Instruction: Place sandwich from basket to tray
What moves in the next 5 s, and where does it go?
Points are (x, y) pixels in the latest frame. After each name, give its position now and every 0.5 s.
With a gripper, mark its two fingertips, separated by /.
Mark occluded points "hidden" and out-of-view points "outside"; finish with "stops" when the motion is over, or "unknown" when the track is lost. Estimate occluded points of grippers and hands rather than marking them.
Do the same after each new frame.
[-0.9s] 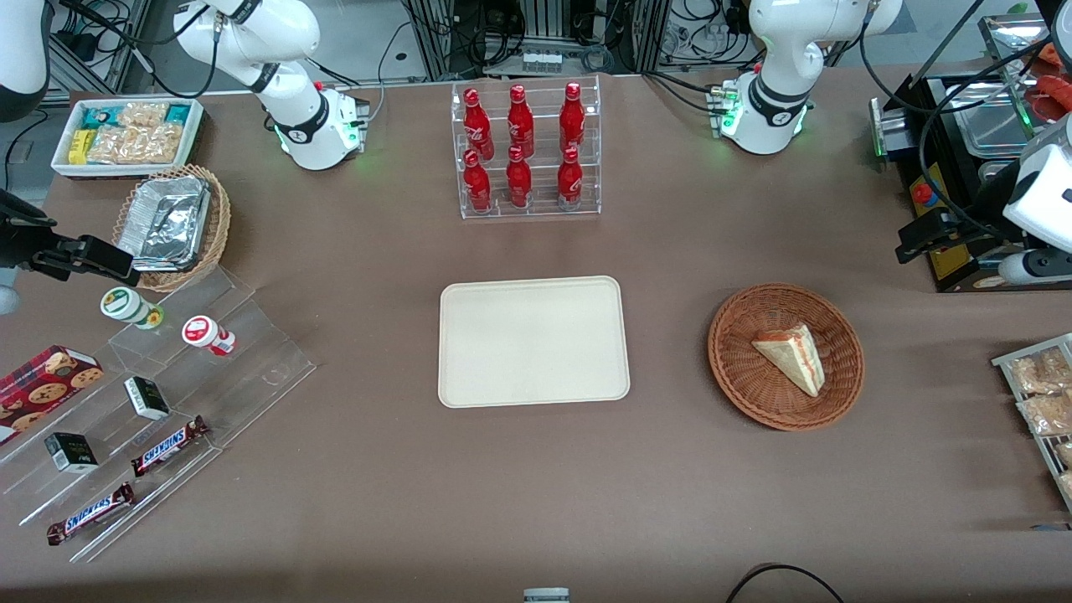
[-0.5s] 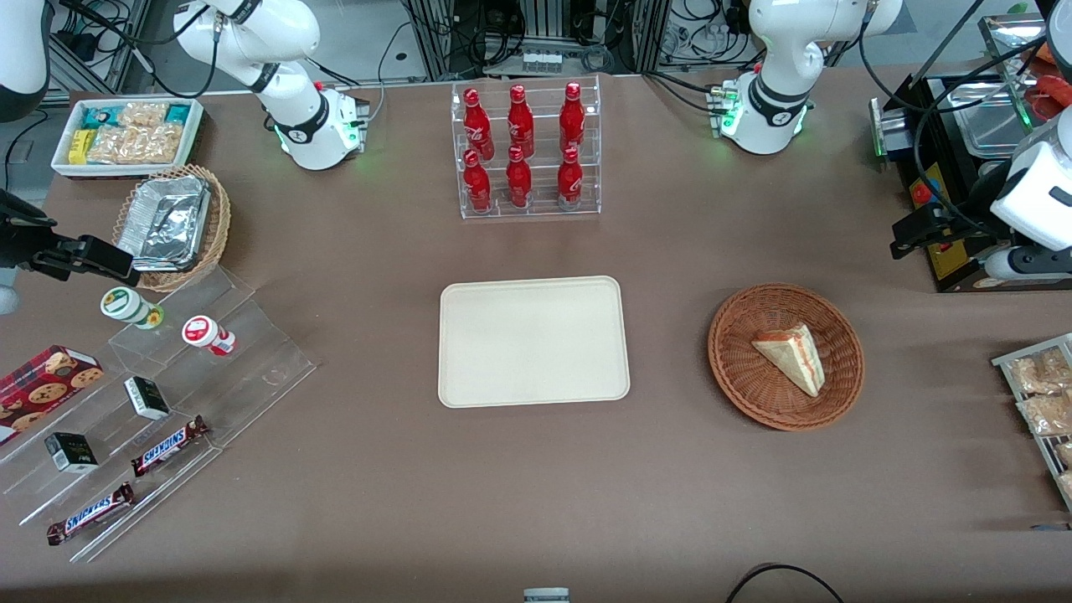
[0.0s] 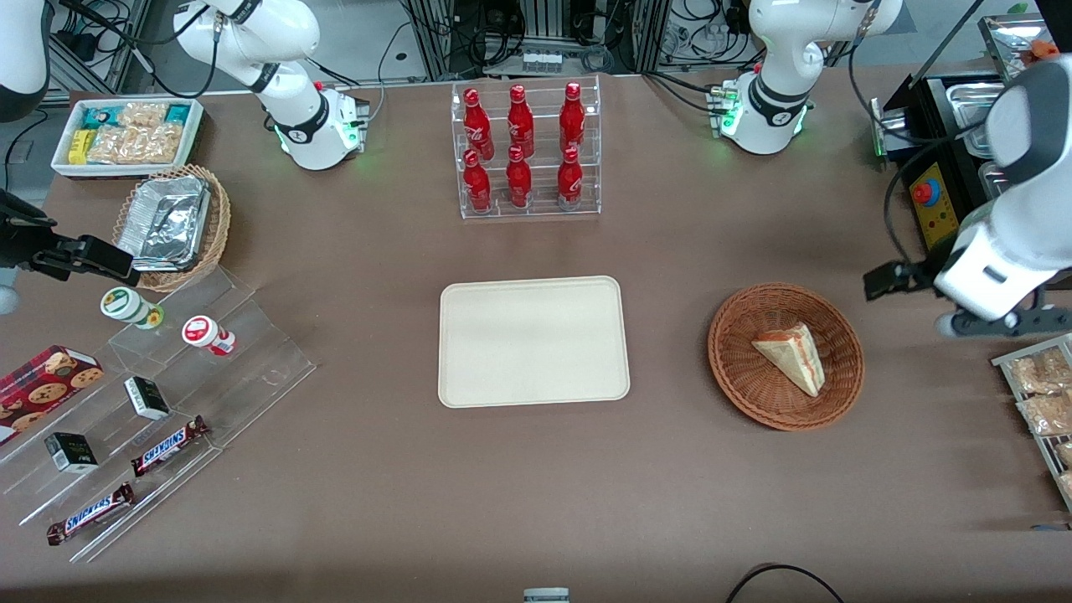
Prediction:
triangular sandwich: (794, 357) (794, 357) (794, 357) (794, 357) (794, 357) (794, 357) (794, 357) (804, 352) (709, 351) (614, 350) (551, 340)
gripper: (870, 295)/(933, 291) (829, 339)/(880, 322) (788, 355)/(832, 331) (781, 355)/(821, 329) (788, 357)/(823, 331) (780, 357)/(814, 331) (783, 353)/(799, 341) (799, 340)/(807, 335) (710, 330)/(720, 327) (595, 323)/(604, 322) (546, 310)/(554, 311)

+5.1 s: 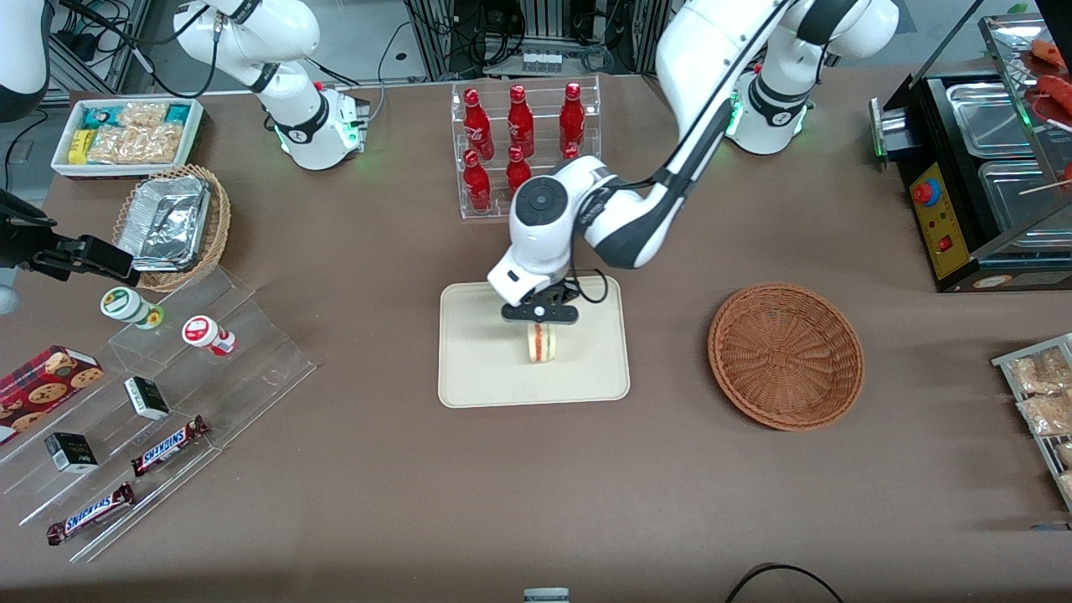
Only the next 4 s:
gripper: (538, 307)/(546, 308) (534, 305)/(542, 305) (533, 312)/(540, 312) (519, 312)/(551, 314) (522, 309)/(571, 309) (632, 325)/(689, 315) (770, 299)/(836, 295) (855, 275)/(923, 276) (865, 247)/(931, 247)

